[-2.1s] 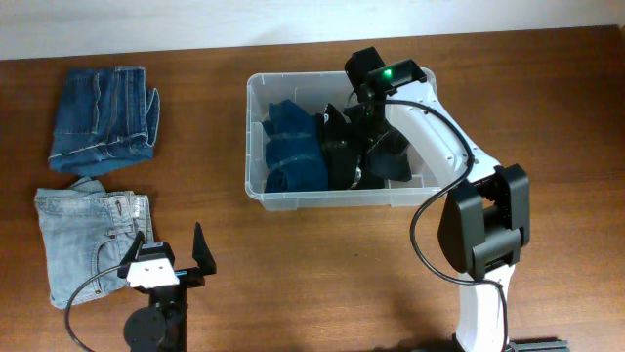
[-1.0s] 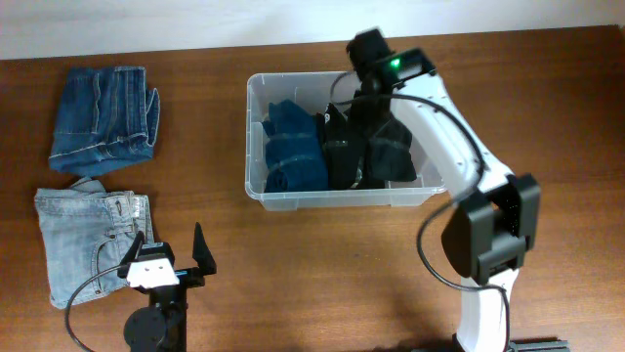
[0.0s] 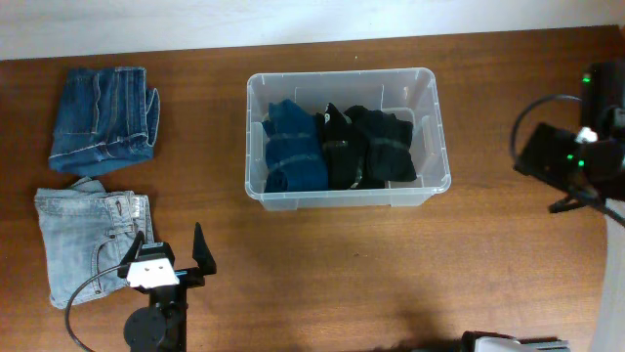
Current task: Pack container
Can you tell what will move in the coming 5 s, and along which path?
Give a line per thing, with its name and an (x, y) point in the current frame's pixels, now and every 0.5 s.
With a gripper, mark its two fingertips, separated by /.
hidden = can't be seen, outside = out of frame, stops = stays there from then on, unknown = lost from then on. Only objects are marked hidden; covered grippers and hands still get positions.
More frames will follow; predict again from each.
light blue folded jeans: (95, 241) (95, 241) (95, 241) (95, 241) (95, 241) (95, 241) (95, 241) (95, 241) (95, 241) (95, 241) (111, 228)
robot's left gripper: (144, 232)/(197, 225) (144, 232)/(197, 225) (144, 232)/(197, 225) (144, 232)/(197, 225) (144, 229)/(198, 223) (112, 198)/(178, 194) outside/(71, 92) outside/(44, 212) outside/(40, 259) (9, 305)/(52, 267) (37, 294)/(73, 255)
robot's right gripper: (535, 159)/(599, 191) (551, 159)/(600, 198) (601, 172)/outside stops

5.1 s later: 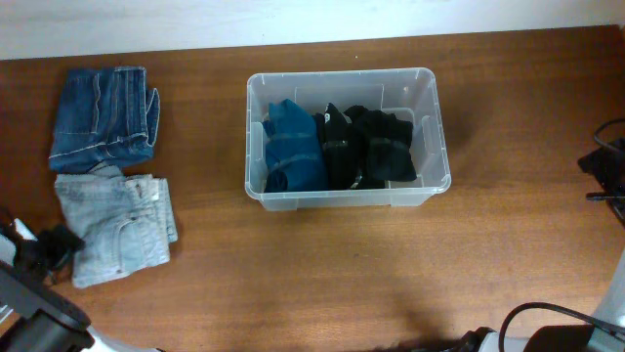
light blue folded jeans: (115, 225) (143, 203) (145, 203) (145, 203) (145, 203) (149, 202) (132, 178) (198, 95) (317, 96) (370, 113) (381, 124)
robot's left gripper: (49, 284)/(84, 247) (96, 240)/(123, 209) (95, 218)/(122, 193) (109, 222)/(135, 200) (112, 220)/(136, 198) (125, 212)/(128, 210) (119, 178)/(121, 176) (169, 88)/(173, 90) (322, 87)/(326, 89) (372, 103)/(376, 104) (381, 113)/(384, 114)

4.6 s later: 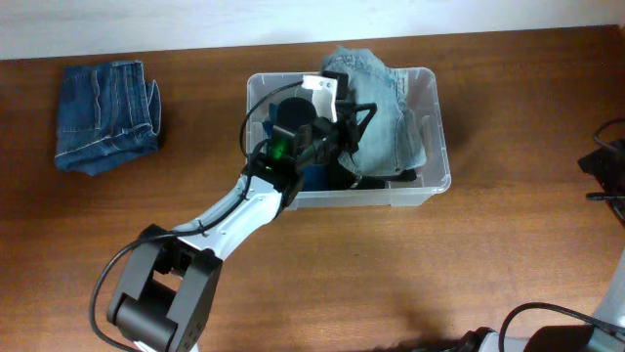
light blue folded jeans: (376, 115) (381, 125) (387, 134) (384, 138) (377, 139) (377, 138) (380, 136) (382, 134) (377, 139) stops
robot's left gripper: (372, 107)/(375, 108) (384, 115)/(387, 116) (384, 125)/(390, 126) (360, 111)/(392, 125) (322, 110)/(338, 114) (330, 124)/(335, 126) (349, 117)/(354, 119) (358, 108)/(367, 113) (322, 80)/(339, 90) (373, 108)/(386, 117) (349, 125)/(361, 131)

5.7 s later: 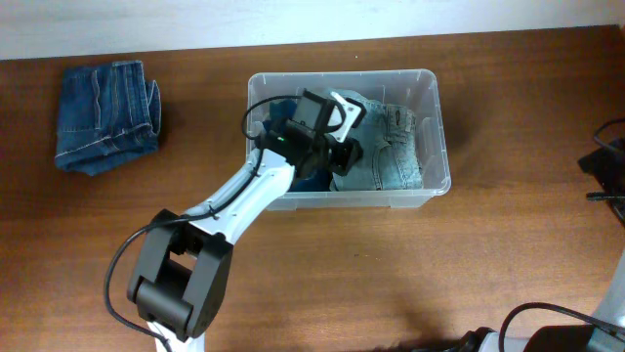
dark blue folded jeans: (106, 116) (106, 116) (106, 116) (111, 117) (133, 120) (155, 123) (164, 124) (164, 124) (163, 123) (191, 119) (265, 112)
robot's left gripper: (351, 147)/(364, 153) (308, 93)/(336, 104) (94, 72)/(128, 65) (108, 127)/(108, 127) (150, 134)/(150, 134) (166, 133)/(166, 133) (121, 156)/(140, 135) (128, 168)/(145, 143) (139, 148)/(139, 147) (125, 111)/(127, 109) (210, 85)/(213, 85)

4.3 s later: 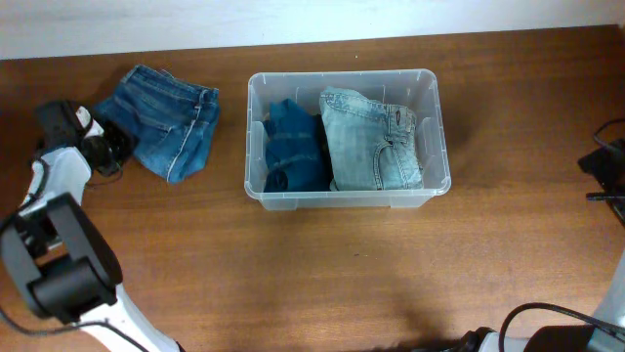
dark blue folded jeans: (162, 121) (235, 115) (296, 112) (306, 122) (309, 129) (306, 133) stops
robot's left gripper: (135, 141)/(137, 138) (145, 75)/(148, 74) (287, 112)/(290, 114) (295, 121)/(298, 122) (252, 112)/(279, 115) (266, 77)/(275, 80) (318, 116)/(318, 116) (321, 100)/(321, 100) (346, 103)/(346, 103) (342, 115)/(342, 115) (327, 160)/(327, 160)

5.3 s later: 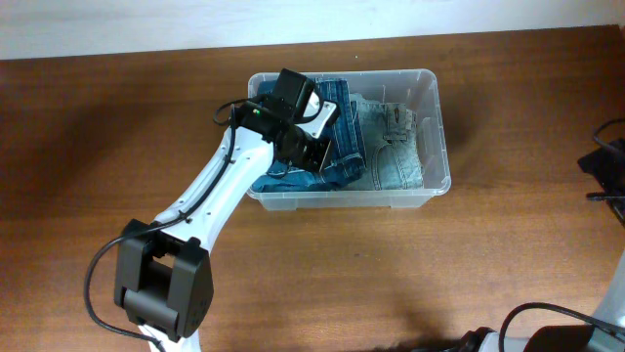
robot's left gripper: (327, 159)/(329, 160) (293, 136)/(332, 150) (272, 143)/(319, 159) (262, 165)/(308, 183) (219, 161)/(271, 184) (186, 200)/(240, 217) (175, 214)/(230, 226) (155, 216)/(213, 221) (147, 221)/(205, 221) (127, 220)/(189, 215) (128, 224)/(187, 218)

